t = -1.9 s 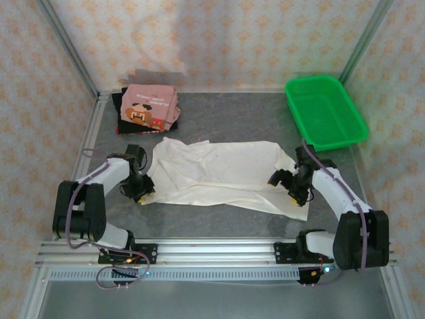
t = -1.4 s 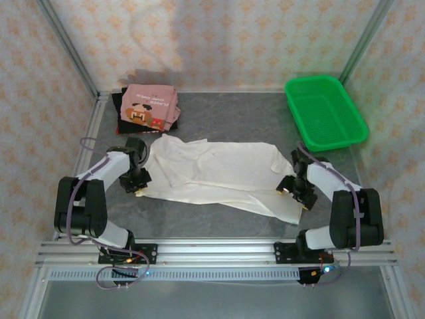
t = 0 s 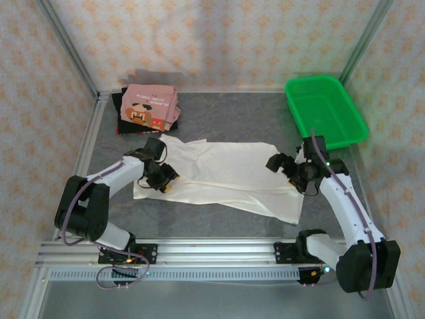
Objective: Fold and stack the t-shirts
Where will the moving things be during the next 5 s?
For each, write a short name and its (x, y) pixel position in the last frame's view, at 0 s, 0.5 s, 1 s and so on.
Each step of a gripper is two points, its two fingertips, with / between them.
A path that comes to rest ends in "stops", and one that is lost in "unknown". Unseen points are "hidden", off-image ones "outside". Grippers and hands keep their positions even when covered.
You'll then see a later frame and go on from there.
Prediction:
robot's left gripper: (170, 187)/(176, 180) (172, 187)/(175, 184) (174, 184)/(174, 184) (183, 162)/(183, 162) (188, 160)/(188, 160) (182, 159)/(188, 154) (168, 159)/(180, 148) (151, 187)/(164, 177) (142, 192)/(155, 182) (136, 197)/(151, 183) (149, 153)/(166, 142)
robot's right gripper: (270, 167)/(288, 181) (269, 167)/(288, 181) (269, 166)/(288, 180) (269, 164)/(287, 178) (270, 169)/(288, 183) (272, 193)/(275, 196) (270, 192)/(272, 194) (276, 183)/(284, 188) (286, 194)/(299, 202) (285, 169)/(296, 181) (268, 158)/(274, 170)

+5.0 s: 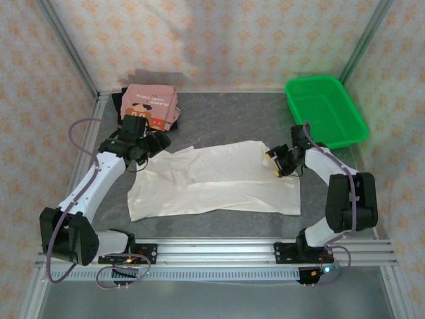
robot's left gripper: (149, 153)/(166, 142) (152, 159)/(168, 148) (150, 162)/(167, 151) (145, 170)/(161, 158) (144, 174)/(161, 163) (144, 184)/(160, 174) (143, 186)/(160, 175) (144, 185)/(160, 175) (140, 195)/(156, 184) (136, 195)/(152, 184) (140, 184)/(156, 173)
robot's right gripper: (268, 158)/(274, 170) (264, 159)/(270, 169) (259, 163)/(268, 170) (269, 160)/(269, 161) (272, 147)/(272, 147) (278, 140)/(286, 141) (273, 142)/(281, 146) (266, 138)/(272, 144) (270, 141)/(276, 146) (284, 130)/(291, 135) (280, 134)/(285, 139)

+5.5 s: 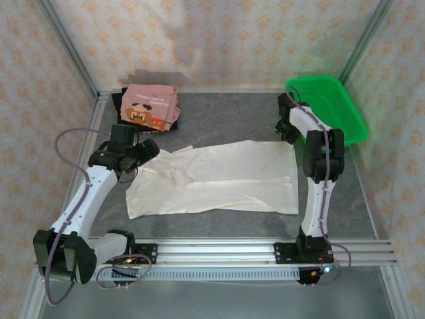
robot's left gripper: (136, 161)/(154, 149) (136, 169)/(153, 157) (135, 173)/(152, 161) (134, 175)/(151, 163) (134, 177)/(151, 165) (146, 186)/(156, 179) (150, 200)/(161, 192) (163, 132)/(179, 124) (180, 143)/(194, 143) (184, 150)/(197, 152) (185, 151)/(194, 153)
robot's right gripper: (284, 136)/(289, 141) (287, 138)/(293, 141) (286, 140)/(292, 143) (287, 142)/(290, 144) (289, 144)/(289, 144) (295, 137)/(295, 137) (298, 150)/(298, 150) (300, 162)/(300, 162) (299, 172)/(299, 172) stops

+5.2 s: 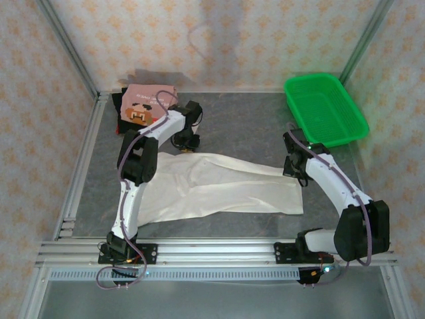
white t-shirt: (212, 186) (211, 184) (209, 182) (210, 179) (212, 176) (215, 174) (217, 173) (218, 172) (215, 182) (215, 186) (215, 188)
robot's left gripper: (188, 151)/(191, 151) (186, 135)/(186, 135) (191, 125)/(191, 125) (186, 120)/(186, 120) (177, 122)/(177, 122) (162, 111)/(162, 111) (159, 108)/(159, 108) (157, 113)/(157, 113) (152, 140)/(152, 140) (147, 156)/(148, 156) (146, 174)/(146, 174)
robot's right gripper: (299, 173)/(299, 173) (300, 174)/(300, 174) (300, 175)/(300, 175) (300, 175)/(300, 175) (299, 162)/(299, 162) (301, 139)/(301, 139) (301, 134)/(301, 134) (302, 134)/(302, 134) (304, 155)/(304, 155) (305, 165)/(305, 165) (304, 175)/(304, 175)

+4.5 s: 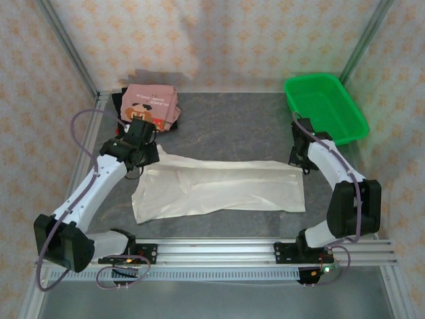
robot's left gripper: (147, 156)/(148, 156) (146, 174)/(146, 173) (146, 187)/(146, 187) (140, 200)/(151, 195) (153, 167)/(171, 160) (172, 168)/(184, 168) (175, 173)/(185, 174) (179, 180)/(183, 180) (183, 189)/(183, 189) (188, 212)/(200, 215) (161, 189)/(177, 185)
robot's right gripper: (305, 165)/(305, 165) (304, 175)/(304, 175) (303, 182)/(303, 182) (298, 185)/(305, 188) (277, 164)/(298, 175) (263, 160)/(283, 169) (263, 160)/(283, 169) (262, 159)/(282, 167) (261, 157)/(282, 165) (260, 158)/(281, 167) (259, 161)/(280, 170)

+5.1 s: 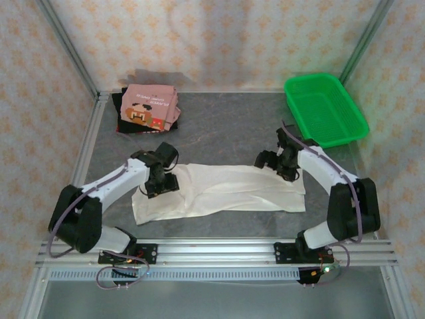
white t-shirt: (215, 189) (222, 181) (248, 164) (253, 160) (232, 156) stops
robot's left gripper: (158, 194)/(173, 189) (162, 181)/(174, 178) (196, 132)/(207, 130) (210, 115)/(221, 111) (210, 109)/(224, 103) (182, 87)/(200, 77) (188, 194)/(204, 190) (193, 208)/(207, 203) (196, 211)/(206, 207) (204, 210)/(205, 210) (206, 225)/(207, 224)
robot's right gripper: (259, 167)/(280, 176) (267, 185)/(289, 195) (269, 196)/(289, 209) (245, 202)/(264, 217) (195, 191)/(212, 207) (200, 185)/(221, 199) (238, 210)/(255, 219) (240, 217)/(252, 225) (240, 217)/(248, 223) (248, 220)/(248, 221) (248, 220)/(248, 220)

